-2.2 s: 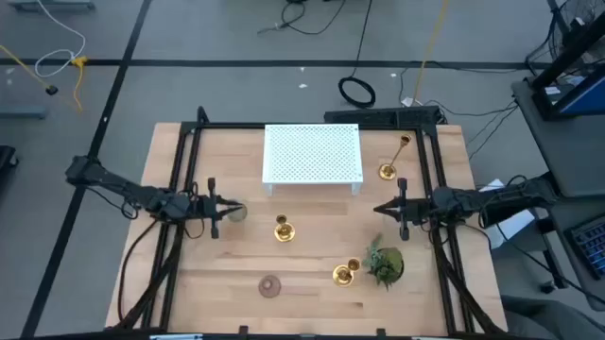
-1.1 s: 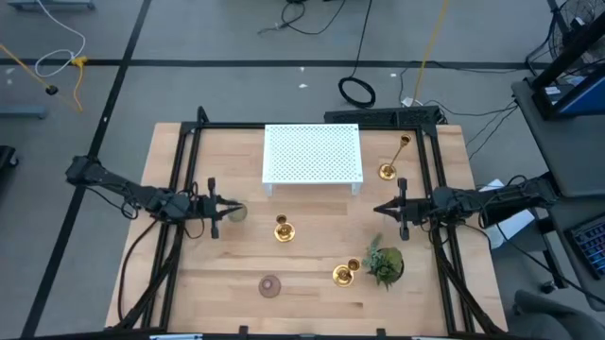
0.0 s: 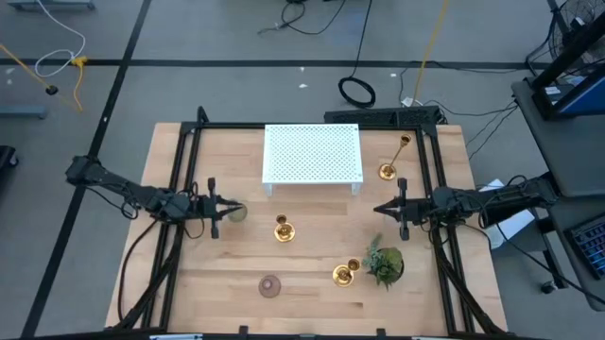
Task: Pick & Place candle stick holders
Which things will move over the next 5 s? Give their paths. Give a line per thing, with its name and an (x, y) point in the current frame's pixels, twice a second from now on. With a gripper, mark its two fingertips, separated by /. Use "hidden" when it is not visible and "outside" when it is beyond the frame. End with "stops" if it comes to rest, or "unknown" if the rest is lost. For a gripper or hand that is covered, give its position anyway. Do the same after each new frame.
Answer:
robot's left gripper: (242, 205)/(242, 207) (242, 205)/(242, 207) (242, 205)/(242, 207) (242, 205)/(242, 207) (242, 205)/(242, 207) (240, 192)/(241, 194) (240, 191)/(240, 193) (236, 184)/(237, 187) (234, 179)/(236, 184) (230, 157)/(236, 167) (236, 152)/(242, 160)
robot's right gripper: (374, 210)/(374, 210) (374, 210)/(374, 210) (374, 210)/(374, 210) (374, 210)/(374, 210) (374, 210)/(374, 210) (375, 209)/(375, 209) (377, 204)/(377, 204) (386, 169)/(387, 168) (391, 162)/(401, 155) (397, 156)/(408, 152) (393, 153)/(403, 149)

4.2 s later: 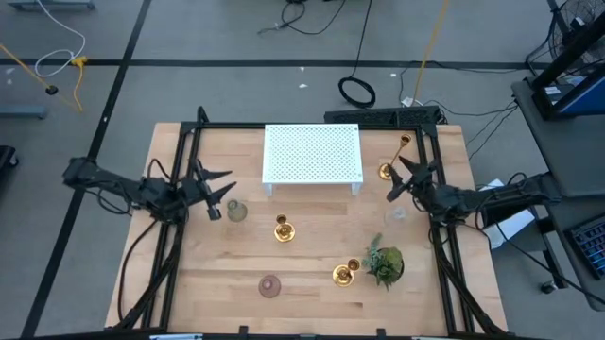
tall gold candlestick holder: (393, 160) (395, 156) (398, 153) (400, 150) (381, 139) (363, 128) (348, 119) stops
robot's left gripper: (233, 171)/(237, 181) (232, 153)/(238, 162) (238, 153)/(243, 161) (241, 158)/(246, 165) (241, 157)/(246, 165) (248, 167)/(251, 176) (249, 170)/(252, 178) (249, 170)/(252, 179) (249, 174)/(252, 182) (253, 188)/(253, 197) (253, 188)/(253, 197)
robot's right gripper: (388, 165)/(399, 158) (395, 154)/(407, 150) (396, 152)/(403, 149) (399, 142)/(399, 142) (380, 122)/(381, 122) (348, 112)/(349, 112) (344, 114)/(345, 113) (342, 116)/(348, 111) (346, 124)/(354, 116) (346, 162)/(352, 151) (358, 236)/(353, 224)

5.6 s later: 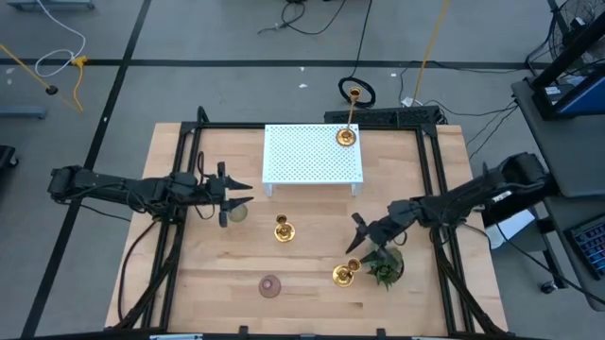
medium gold candlestick holder: (346, 272) (346, 272) (341, 266) (318, 230) (304, 165) (307, 125) (308, 122) (311, 120) (314, 121) stops
robot's right gripper: (354, 265)/(346, 255) (345, 280)/(336, 270) (338, 273)/(338, 272) (312, 235)/(311, 235) (289, 161)/(289, 161) (299, 118)/(300, 117) (304, 112)/(305, 112) (308, 112)/(310, 111) (306, 113)/(312, 109) (307, 118)/(317, 111) (308, 125)/(317, 117)

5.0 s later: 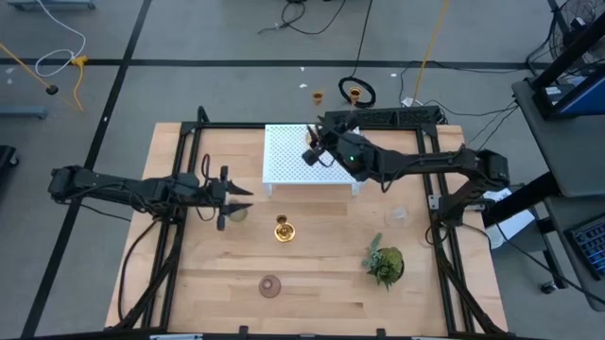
short gold candlestick holder: (284, 229) (284, 229) (284, 229) (284, 228) (284, 228) (283, 212) (280, 166) (278, 129) stops
robot's left gripper: (253, 195)/(253, 204) (263, 207)/(261, 217) (275, 218)/(273, 227) (289, 223)/(287, 232) (288, 224)/(288, 225) (285, 207)/(285, 208) (286, 144)/(286, 145) (280, 122)/(281, 123) (278, 123)/(280, 126) (273, 122)/(276, 128) (251, 141)/(254, 148)
robot's right gripper: (308, 125)/(317, 117) (313, 176)/(319, 165) (341, 194)/(346, 183) (346, 204)/(349, 193) (347, 204)/(349, 193) (346, 199)/(349, 188) (345, 194)/(349, 184) (345, 195)/(349, 185) stops

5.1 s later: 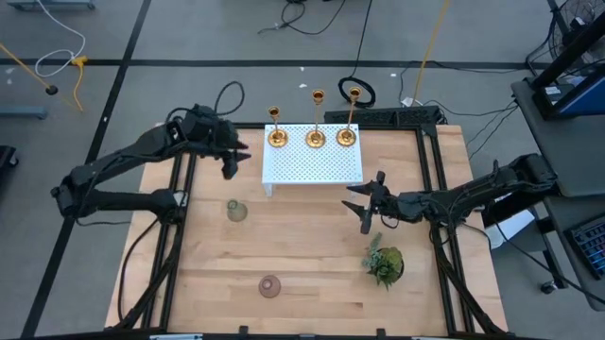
green glass vase: (236, 211) (236, 211) (236, 211) (235, 212) (233, 215) (233, 216) (233, 217) (233, 223) stops
robot's left gripper: (248, 148)/(250, 156) (239, 180)/(240, 186) (237, 191)/(239, 198) (235, 201)/(237, 211) (237, 206)/(239, 216) (246, 204)/(247, 213) (247, 205)/(248, 213) (238, 213)/(237, 219) (229, 218)/(228, 224) (223, 224)/(223, 230) (227, 220)/(228, 225)
robot's right gripper: (342, 201)/(346, 188) (340, 200)/(344, 188) (340, 200)/(344, 188) (340, 200)/(344, 187) (337, 198)/(340, 184) (336, 191)/(339, 177) stops

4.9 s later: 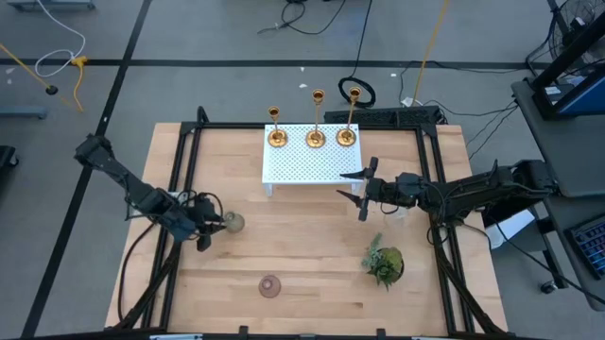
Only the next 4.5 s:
green glass vase: (234, 222) (247, 213) (253, 210) (253, 210) (255, 206) (256, 206) (257, 208) (259, 210) (262, 212) (265, 207)
robot's left gripper: (226, 221)/(226, 227) (237, 210)/(238, 215) (238, 208)/(240, 214) (245, 204)/(250, 215) (251, 198)/(256, 209) (255, 196)/(259, 209) (256, 199)/(258, 205) (258, 201)/(261, 209) (261, 205)/(263, 213) (266, 201)/(268, 210)

